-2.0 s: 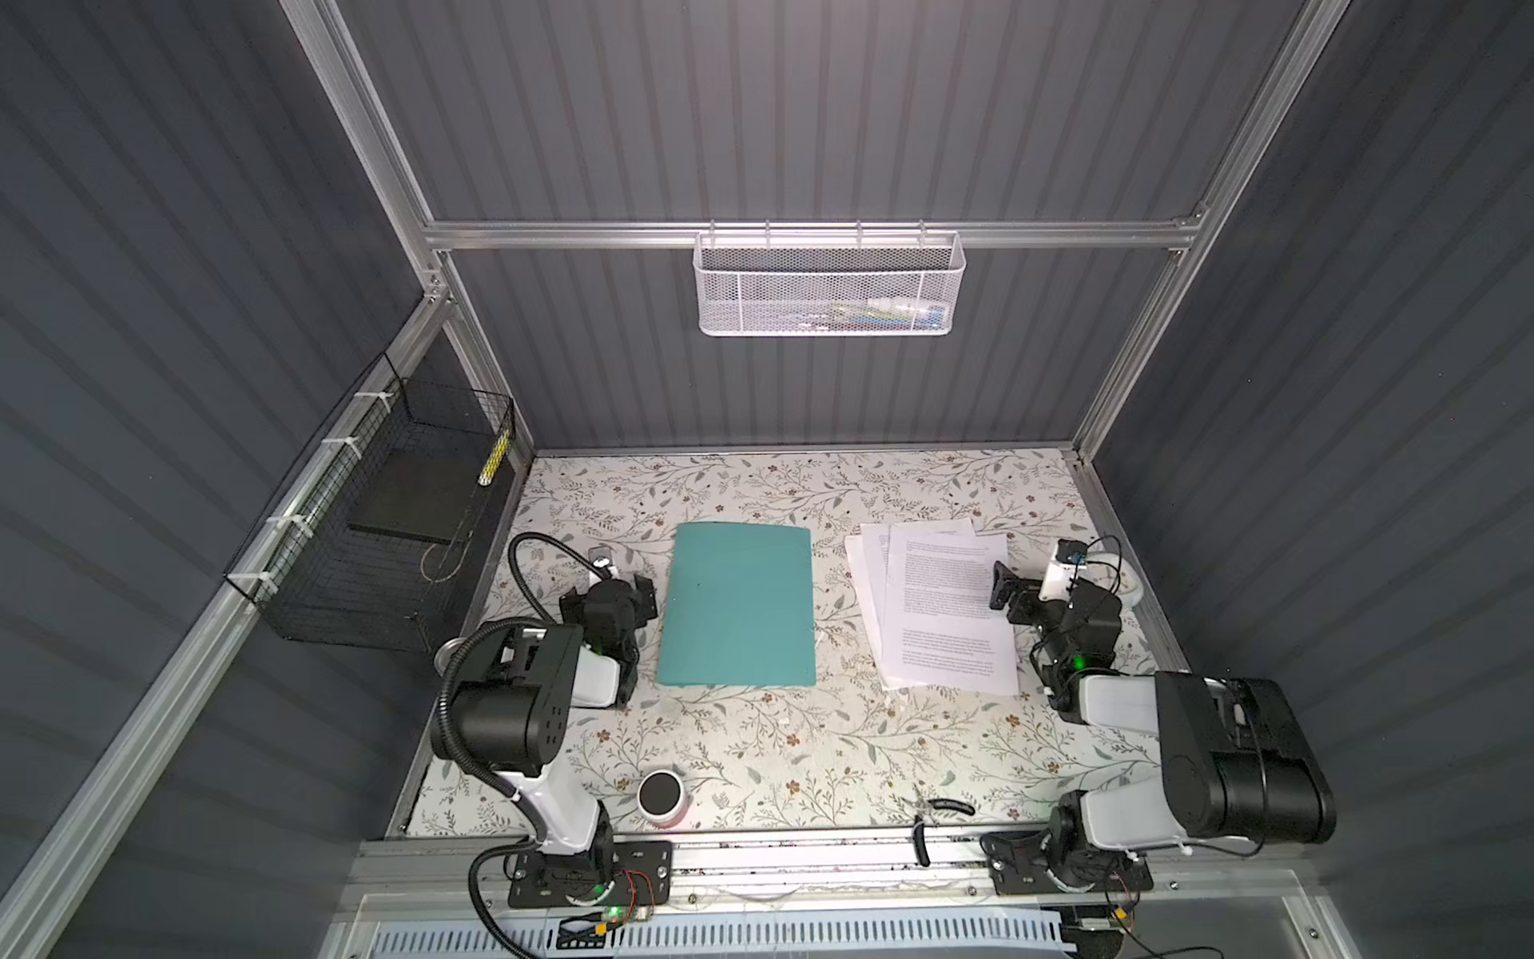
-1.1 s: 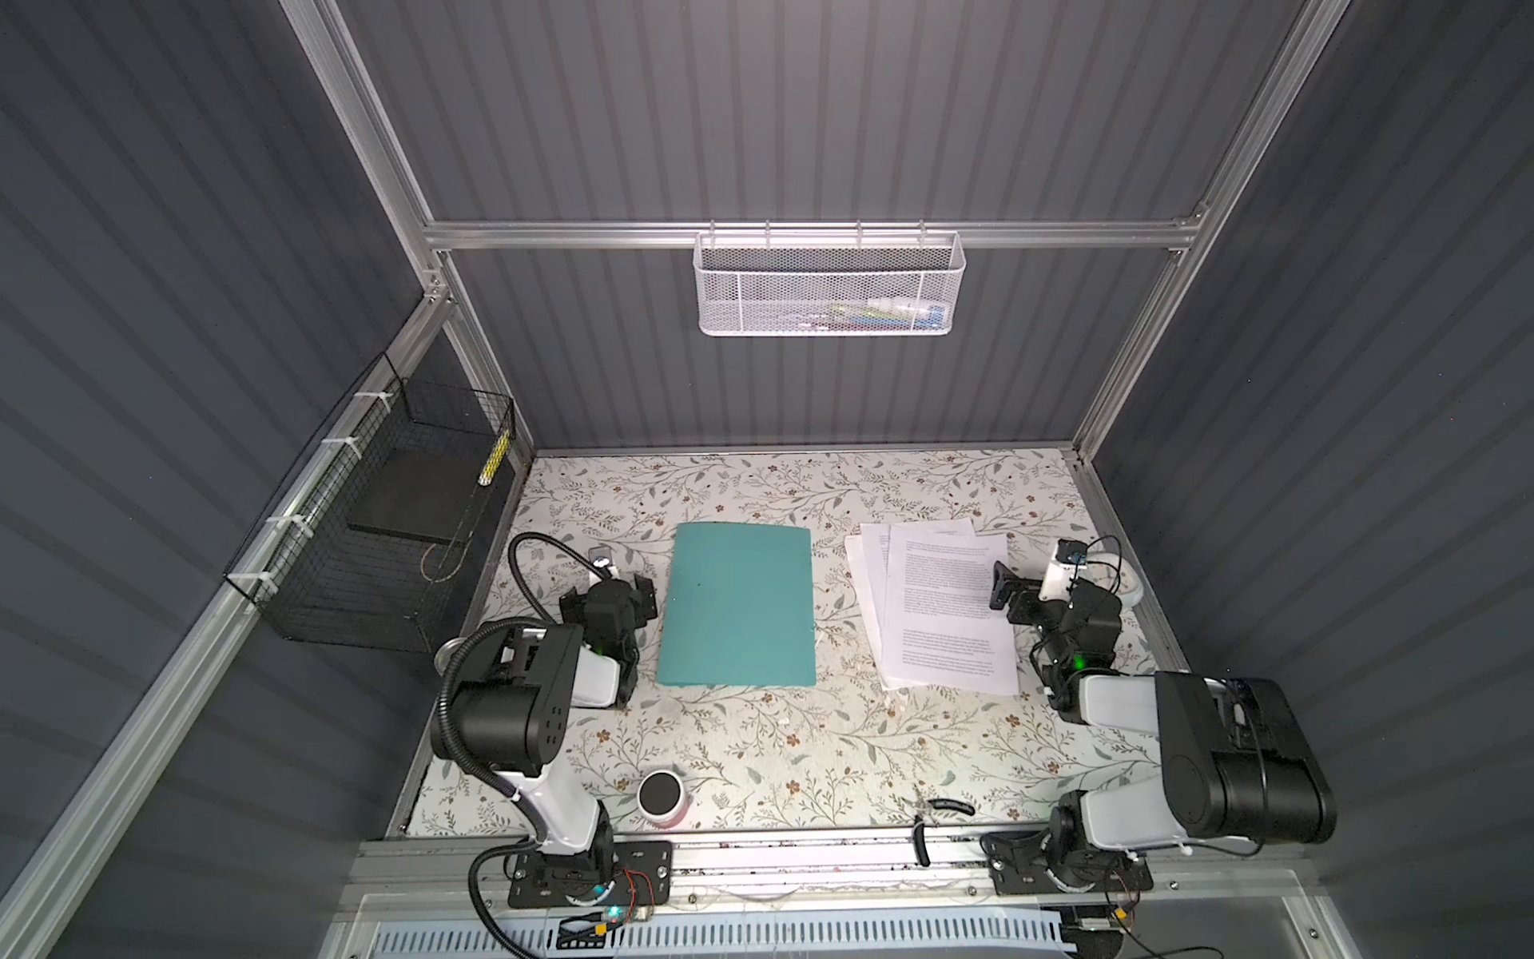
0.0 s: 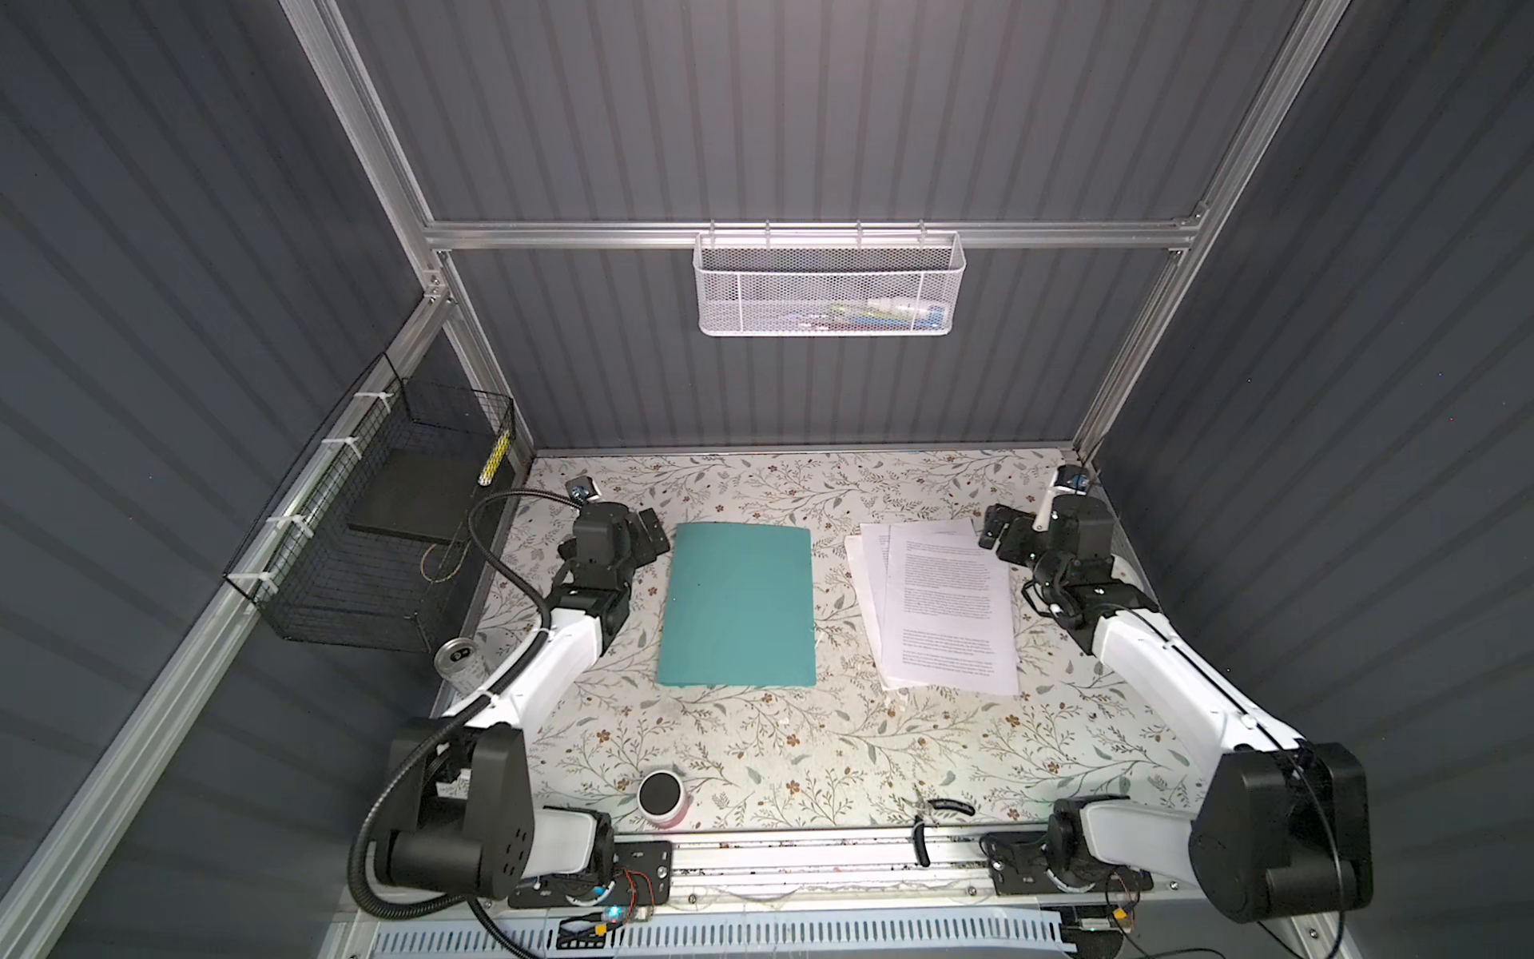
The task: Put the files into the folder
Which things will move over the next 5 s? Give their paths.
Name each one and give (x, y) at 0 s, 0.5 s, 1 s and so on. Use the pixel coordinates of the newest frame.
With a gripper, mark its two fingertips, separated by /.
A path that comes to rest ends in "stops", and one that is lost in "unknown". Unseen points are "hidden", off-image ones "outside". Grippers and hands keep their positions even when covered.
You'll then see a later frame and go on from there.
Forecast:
teal folder: (738, 602) (738, 602) (738, 602) (738, 602) (738, 602) (739, 601) (741, 599) (744, 596) (750, 588) (760, 580) (760, 578)
robot's left gripper: (593, 539)/(649, 517) (654, 652)/(697, 617) (664, 684)/(699, 647) (673, 699)/(703, 662) (676, 690)/(701, 655) (677, 684)/(698, 651) (675, 677)/(694, 645) (680, 669)/(695, 641) (686, 661)/(695, 640) (699, 641)/(699, 640) (701, 635)/(701, 634)
robot's right gripper: (991, 510)/(1048, 527) (937, 561)/(985, 581) (921, 569)/(963, 589) (917, 573)/(958, 593) (916, 575)/(957, 594) (914, 579)/(955, 598) (913, 578)/(954, 596) (908, 581)/(947, 599) (906, 582)/(945, 599) (902, 588)/(940, 604) (874, 608)/(910, 620)

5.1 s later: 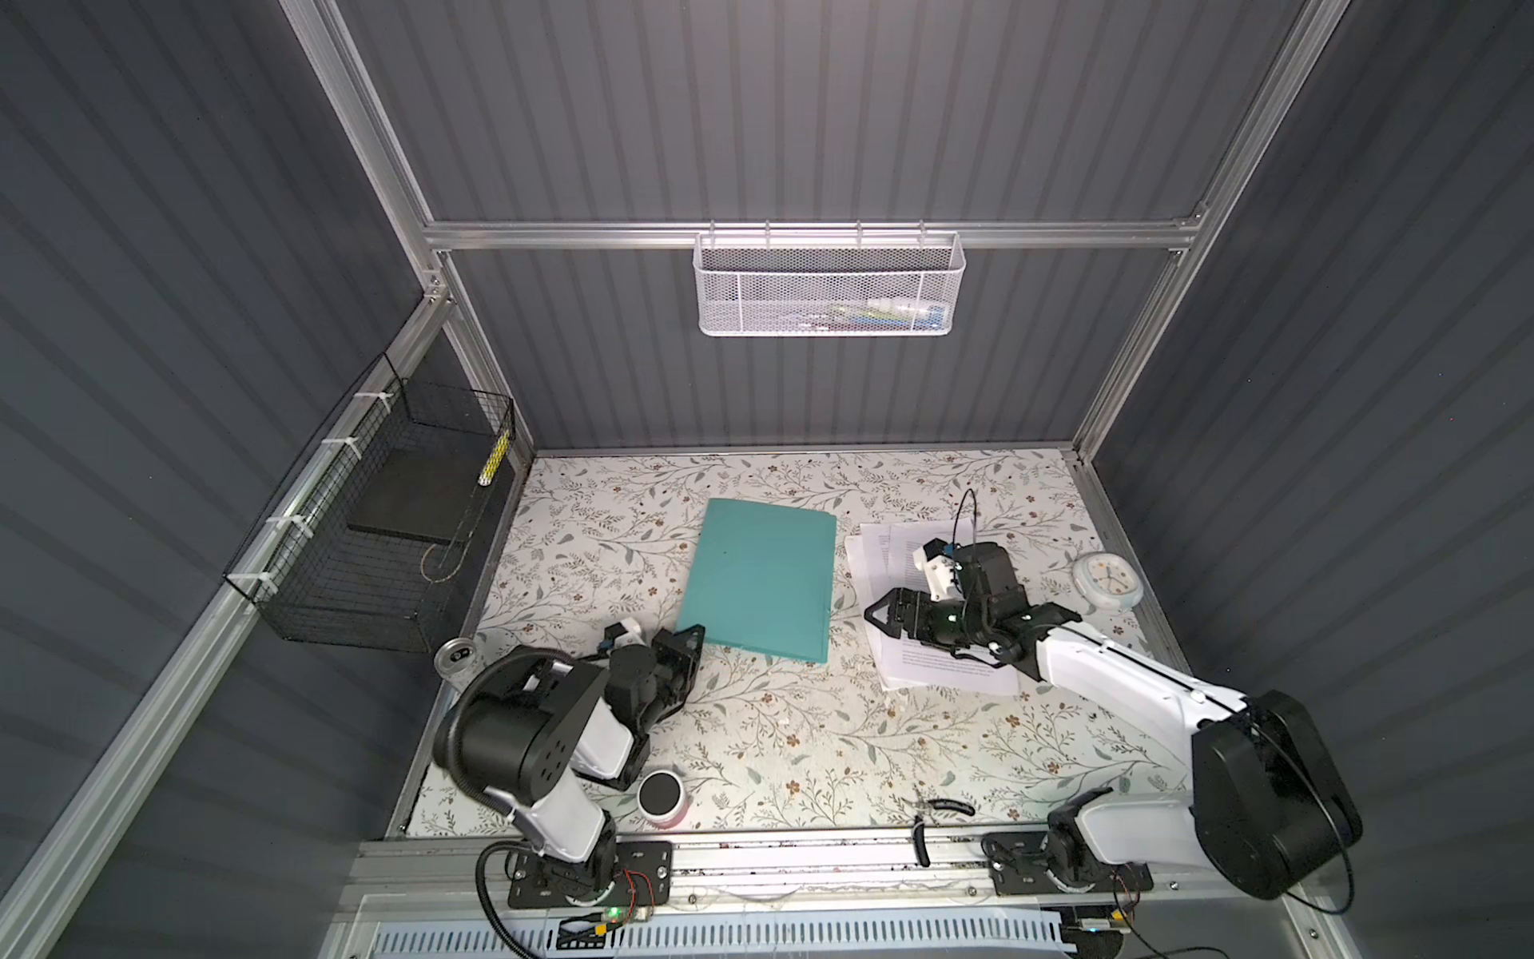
robot's left gripper: (702, 630)/(702, 629) (696, 622)/(696, 621) (695, 626)/(695, 625) (695, 626)/(696, 625) (697, 627)/(698, 626) (676, 646)/(708, 609) (697, 643)/(756, 642) (708, 633)/(761, 644) (721, 619)/(776, 631) (741, 632)/(786, 646) (753, 628)/(755, 628)
robot's right gripper: (866, 614)/(902, 625) (835, 616)/(861, 627) (816, 621)/(828, 631) (808, 619)/(819, 630) (803, 620)/(812, 631) (805, 616)/(805, 617) (799, 578)/(800, 578) (791, 582)/(792, 583) (784, 573)/(785, 574) stops

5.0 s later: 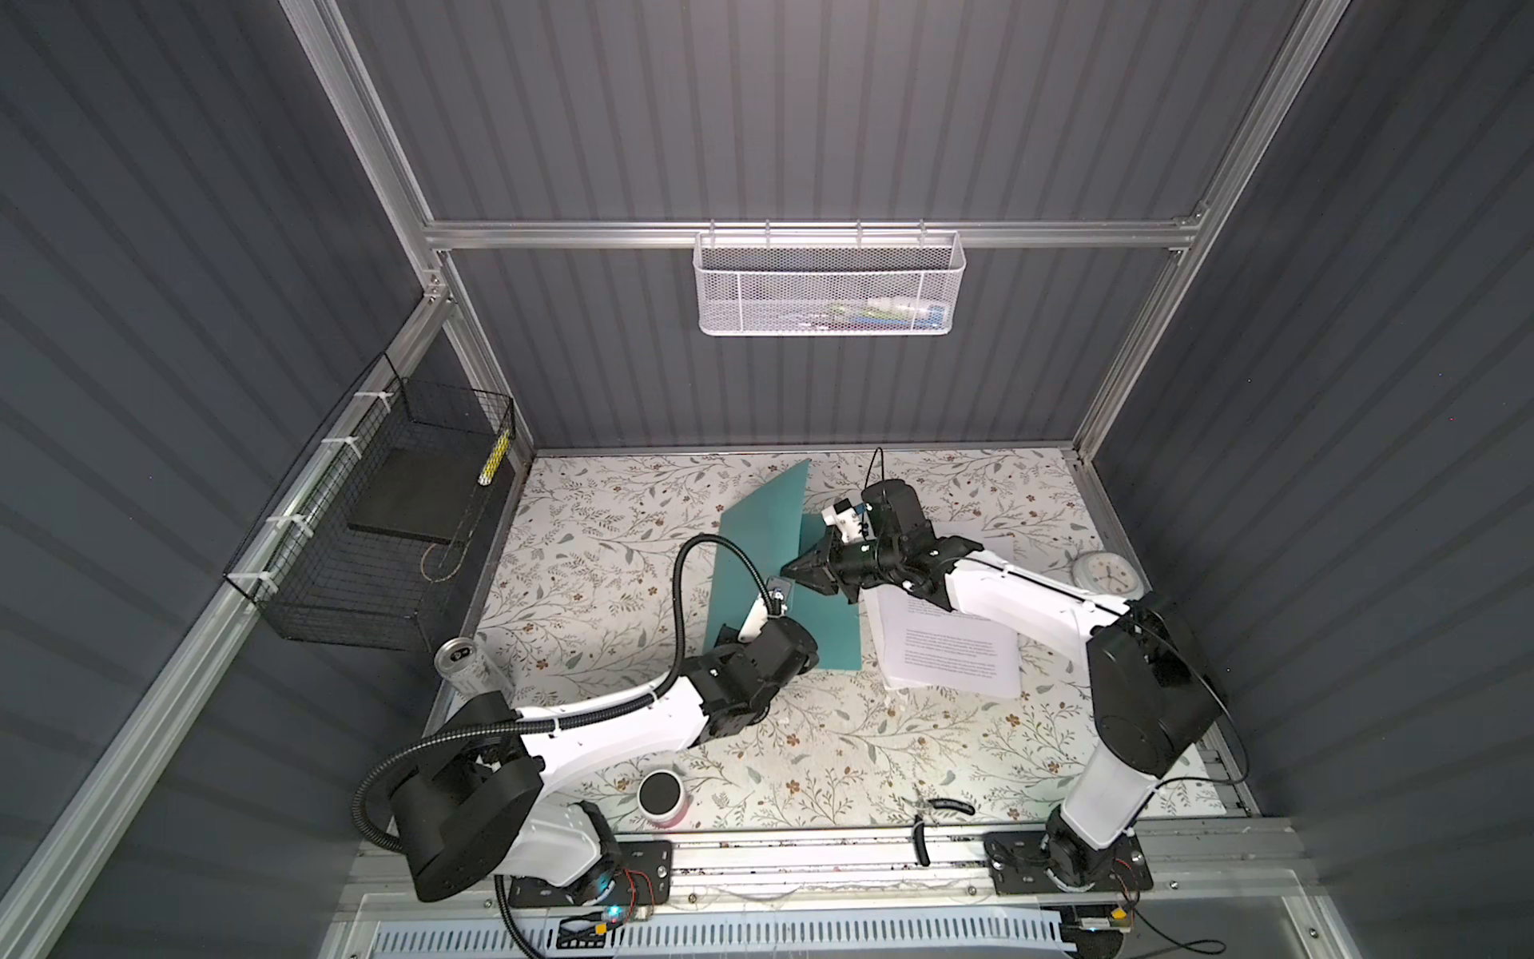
teal folder: (781, 575) (790, 580) (795, 587) (769, 590) (744, 597) stops
printed paper sheet: (959, 614) (975, 618) (991, 621) (992, 621) (992, 621) (992, 621) (992, 621) (992, 621) (992, 621) (985, 616) (976, 603)
stack of printed papers: (930, 604) (948, 607) (967, 607) stops
robot's left gripper: (753, 628)/(755, 628) (754, 622)/(755, 622) (733, 622)/(735, 622) (676, 643)/(696, 635) (607, 679)/(648, 652) (738, 610)/(780, 605) (816, 594)/(854, 597) (800, 588)/(834, 588) stops
robot's right gripper: (781, 574)/(782, 575) (792, 545)/(808, 569) (834, 559)/(847, 577) (832, 612)/(849, 625) (833, 619)/(852, 630) (910, 556)/(940, 568) (1039, 611)/(1070, 638) (1034, 616)/(1063, 641) (1026, 611)/(1050, 632) (1031, 617)/(1036, 622) (1026, 597)/(1027, 598)

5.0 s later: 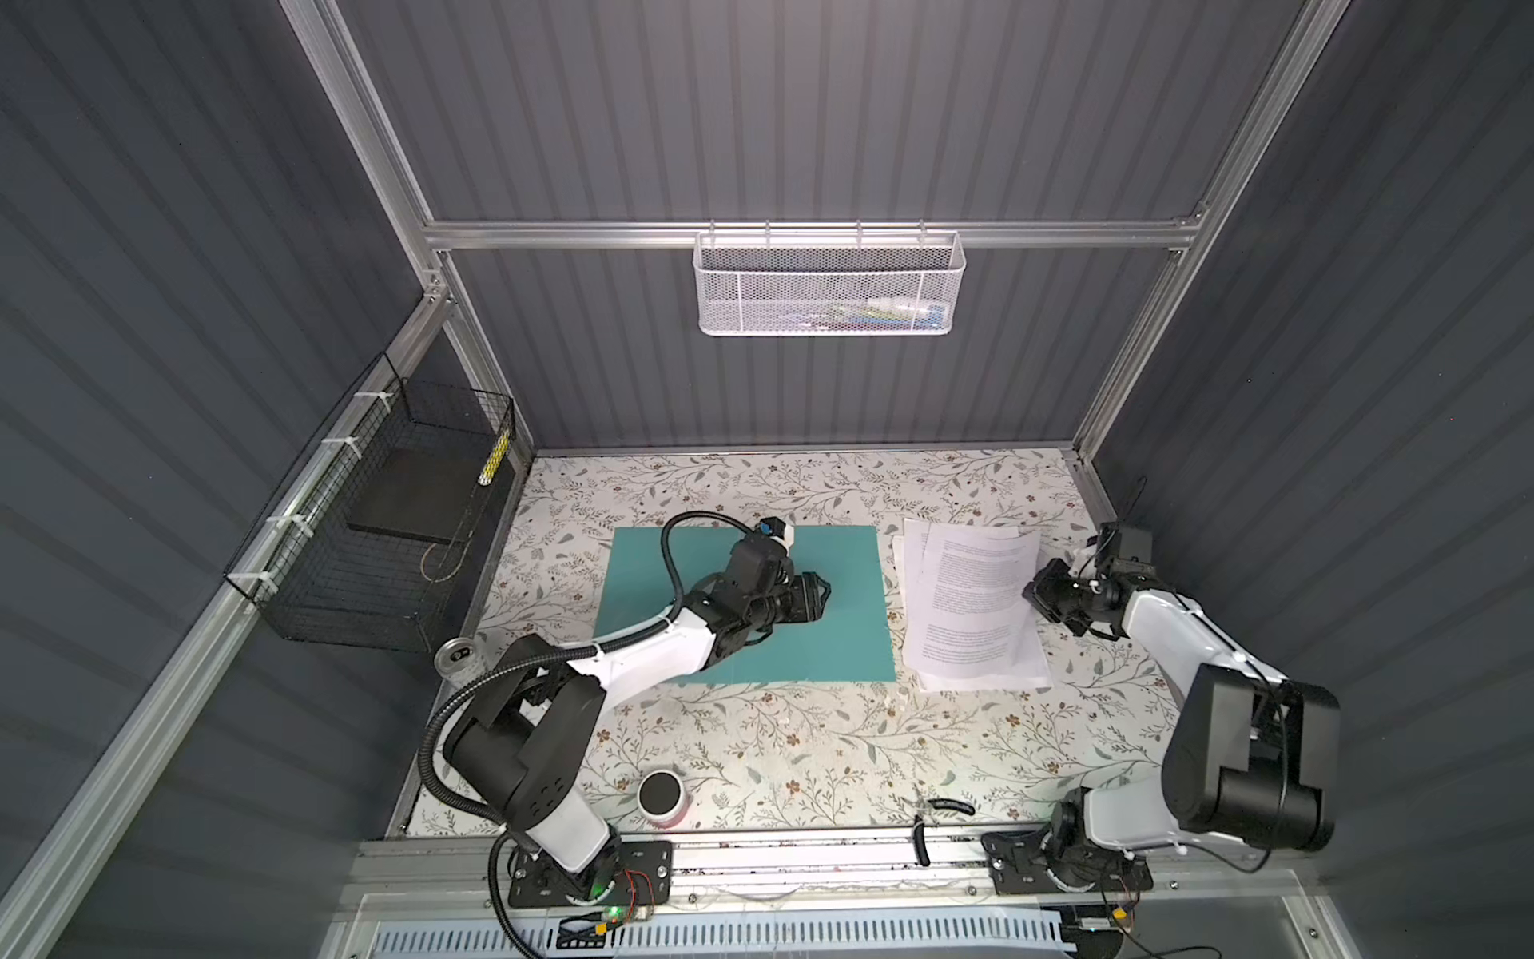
printed paper sheet: (975, 602) (940, 580) (895, 581) (863, 609) (847, 624) (832, 625) (825, 623) (825, 623) (827, 621) (802, 591) (777, 561)
robot's left gripper: (797, 590)/(828, 588) (786, 569)/(817, 565) (767, 561)/(797, 555) (763, 577)/(793, 571) (752, 590)/(782, 584) (750, 603)/(780, 596) (753, 612)/(782, 605) (755, 617)/(783, 610) (747, 597)/(777, 588) (684, 580)/(716, 564) (660, 586)/(698, 561)
robot's right gripper: (1024, 594)/(1025, 595) (976, 561)/(976, 561) (952, 547)/(953, 548) (914, 603)/(915, 604) (898, 609)/(903, 615) (872, 616)/(883, 627) (861, 615)/(870, 623) (851, 610)/(862, 621) (859, 611)/(859, 612) (814, 512)/(815, 513) (786, 516)/(787, 517)

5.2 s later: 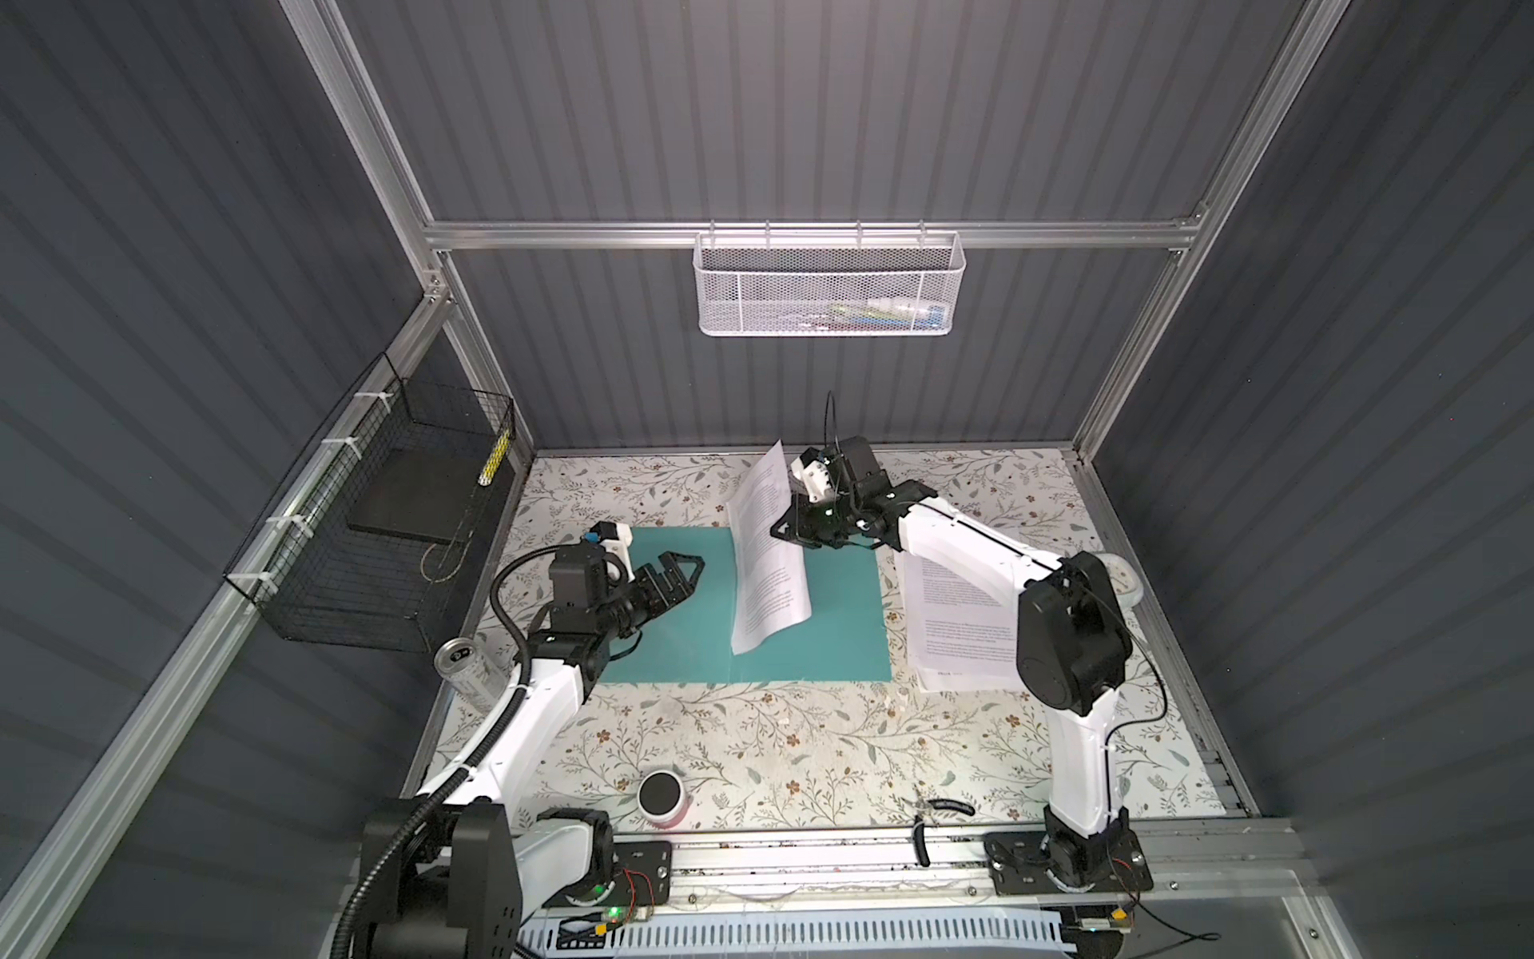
printed paper sheet: (767, 549) (756, 569) (742, 570) (714, 571) (691, 582) (686, 592) (686, 595) (686, 592) (678, 590) (670, 594) (662, 598)
robot's right gripper: (772, 532)/(773, 532) (775, 548)/(776, 548) (755, 556)/(756, 556) (737, 548)/(738, 548) (718, 571)/(719, 571) (710, 581)/(719, 584) (723, 567)/(731, 570) (729, 567)/(731, 568) (724, 568)/(725, 568) (716, 572)/(718, 572) (711, 575)/(712, 576)

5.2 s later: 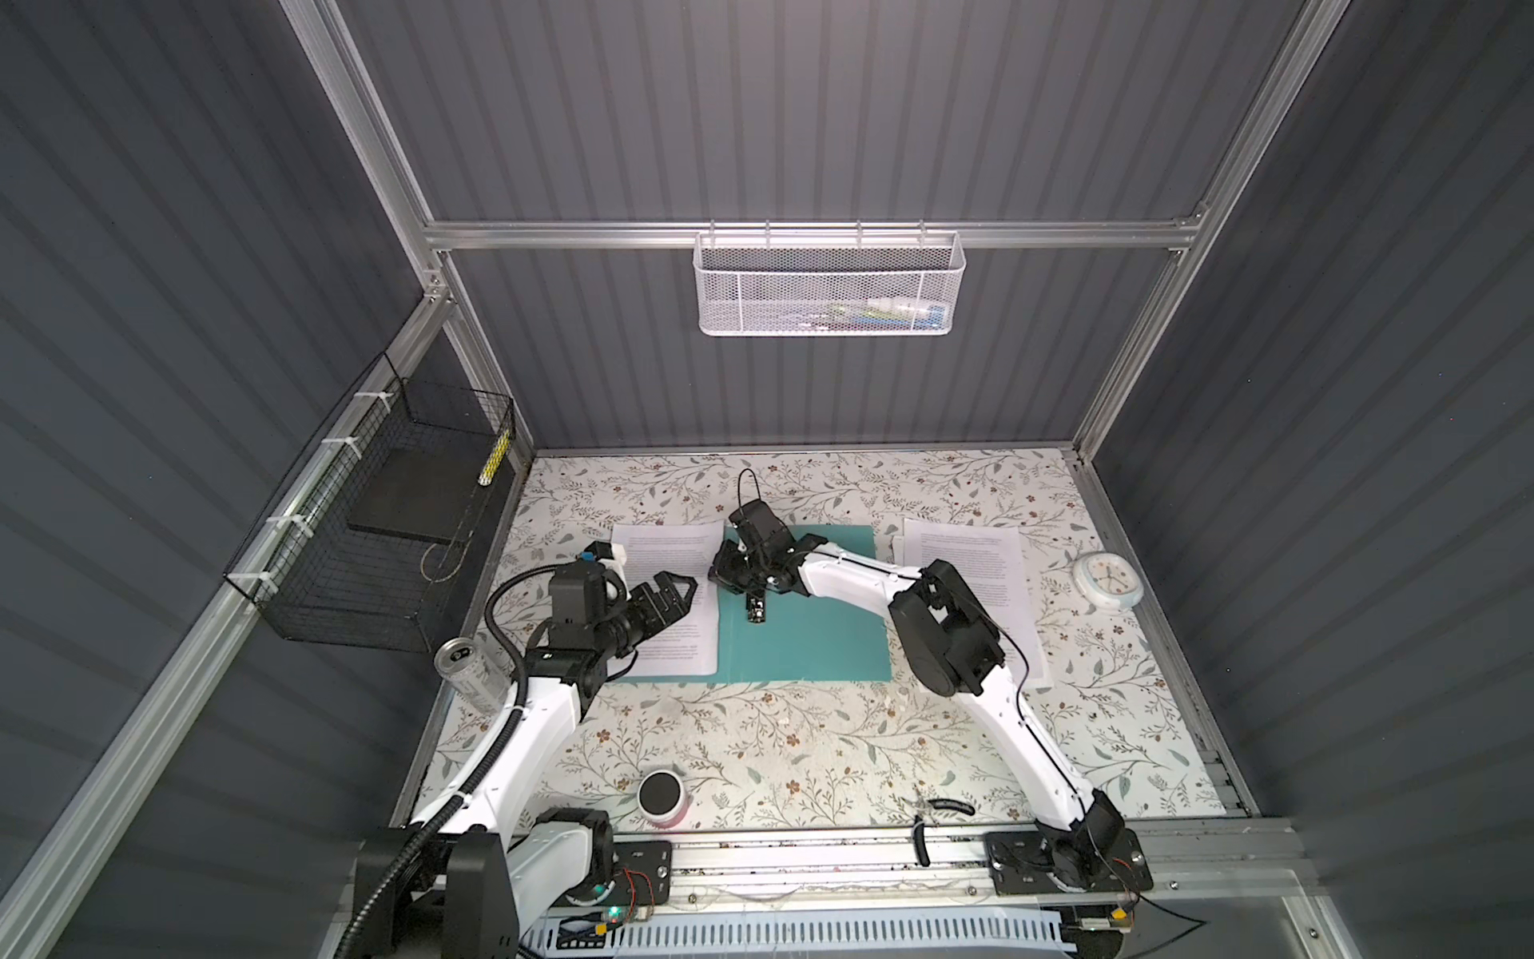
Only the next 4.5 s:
robot's left gripper: (655, 609)/(694, 583) (654, 613)/(694, 587) (668, 603)/(711, 580) (715, 598)/(752, 590) (658, 656)/(685, 643) (663, 653)/(686, 640) (664, 656)/(687, 643) stops
robot's right gripper: (707, 577)/(708, 578) (703, 580)/(706, 581) (763, 535)/(790, 544) (861, 580)/(868, 582) (747, 601)/(752, 602) (750, 615)/(754, 615) stops

